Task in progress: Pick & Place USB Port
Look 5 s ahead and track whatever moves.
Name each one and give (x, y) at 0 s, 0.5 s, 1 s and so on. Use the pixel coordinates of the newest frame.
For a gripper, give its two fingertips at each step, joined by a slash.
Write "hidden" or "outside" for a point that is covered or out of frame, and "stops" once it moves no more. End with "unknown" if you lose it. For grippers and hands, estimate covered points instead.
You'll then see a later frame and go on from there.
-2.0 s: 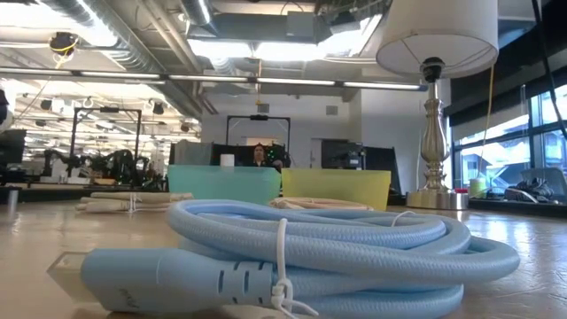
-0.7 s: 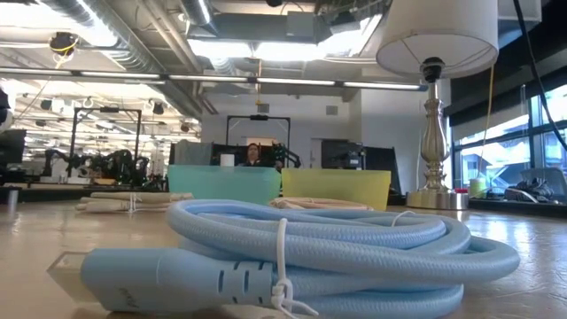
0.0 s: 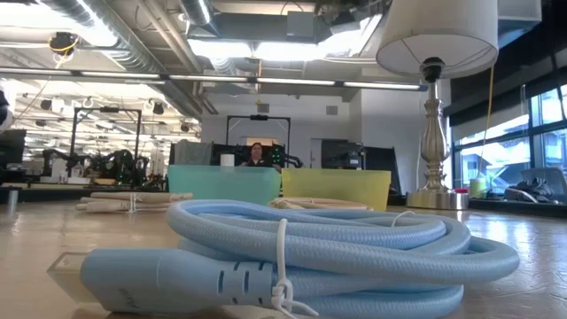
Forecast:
black cable with red tie: hidden (346, 57) (332, 121) (330, 164) (330, 181) hidden hidden hidden hidden hidden hidden
robot's left gripper: outside outside outside outside outside outside outside (150, 30)/outside (91, 137)/(95, 126) (100, 174)/(120, 169) (93, 199)/(115, 197)
robot's right gripper: outside (341, 59)/(343, 60) (331, 123)/(332, 123) (331, 166)/(332, 167) (329, 183)/(332, 184) (323, 145)/(333, 151) (365, 14)/(366, 26) outside outside outside outside

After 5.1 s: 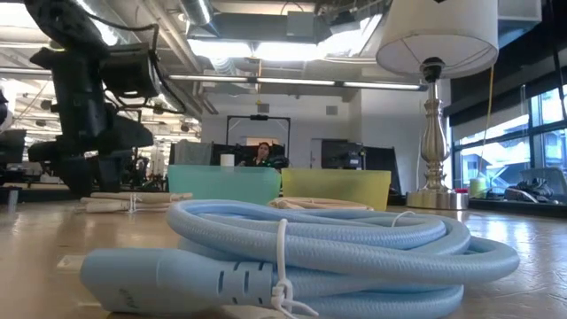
off-white coiled cable: (134, 202) (155, 134) (177, 65) (203, 44) (231, 95) (228, 147) (228, 173) hidden hidden hidden hidden
robot's left gripper: (88, 203)/(111, 202) (95, 206)/(97, 207) (111, 157)/(113, 155) (205, 59)/(207, 57) (222, 113)/(223, 113) (217, 160)/(218, 160) (221, 184)/(222, 183) (221, 186)/(228, 185) (220, 124)/(228, 119) (95, 24)/(97, 3) outside

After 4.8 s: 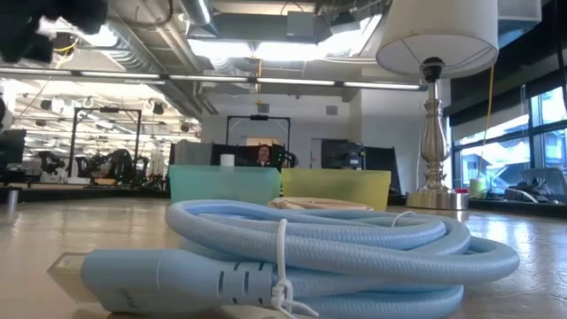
beige coiled cable: hidden hidden hidden hidden hidden (4, 167) (144, 116) (229, 111) (229, 156) (228, 165) hidden
robot's left gripper: (1, 59)/outside outside outside outside outside outside (202, 56)/(200, 56) (230, 114)/(230, 114) (223, 161)/(222, 161) (231, 173)/(231, 173) (237, 188)/(237, 188)

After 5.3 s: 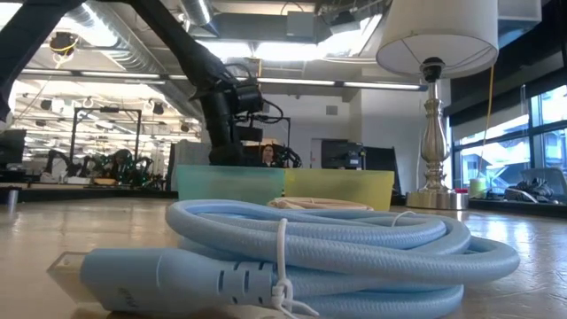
beige coiled cable: (321, 206) (321, 206) (321, 206) (321, 206) (321, 206) (317, 206) (310, 206) (306, 206) (306, 206) (306, 206) (317, 206)
robot's left gripper: (236, 185)/(236, 187) (237, 121)/(237, 117) (190, 19)/outside outside outside stops
robot's right gripper: outside outside outside (394, 58)/(388, 69) (353, 137)/(345, 146) (335, 200)/(328, 203) (307, 208)/(304, 208) (311, 208)/(307, 206) (300, 189)/(294, 182) (308, 215)/(301, 209) (318, 217)/(318, 216)

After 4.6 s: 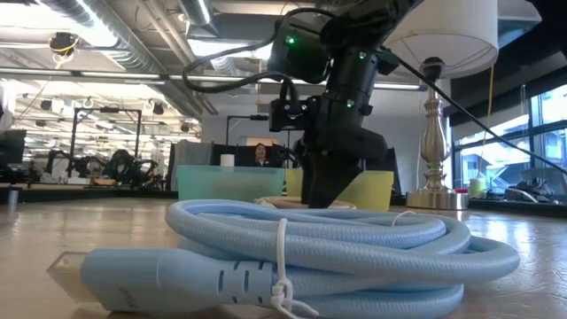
beige coiled cable: (306, 206) (327, 183) hidden hidden hidden hidden hidden hidden hidden hidden hidden
robot's right gripper: (310, 221)/(303, 215) (334, 205)/(333, 205) outside outside outside outside outside outside outside outside outside

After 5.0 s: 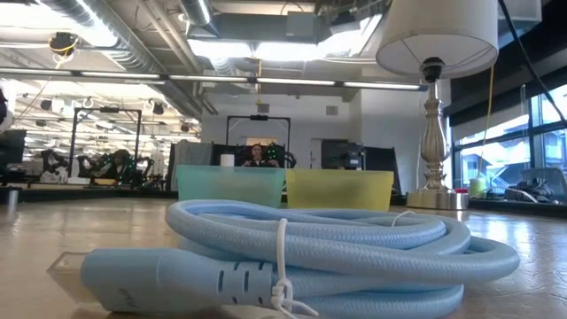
light blue braided cable: (288, 261) (288, 261) (288, 261) (288, 261) (288, 261) (288, 261) (288, 261) (288, 261) (288, 261) (286, 251) (280, 238)
beige coiled cable: hidden hidden (239, 129) (239, 151) (239, 167) (235, 172) (228, 179) stops
robot's left gripper: outside outside (233, 92)/(233, 92) (227, 160)/(227, 160) (231, 174)/(231, 174) (233, 175)/(234, 175) (235, 79)/(235, 77) outside outside outside outside
robot's right gripper: outside outside outside outside outside outside outside outside (341, 54)/(345, 83) (344, 175)/(346, 197) (315, 237)/(318, 247)

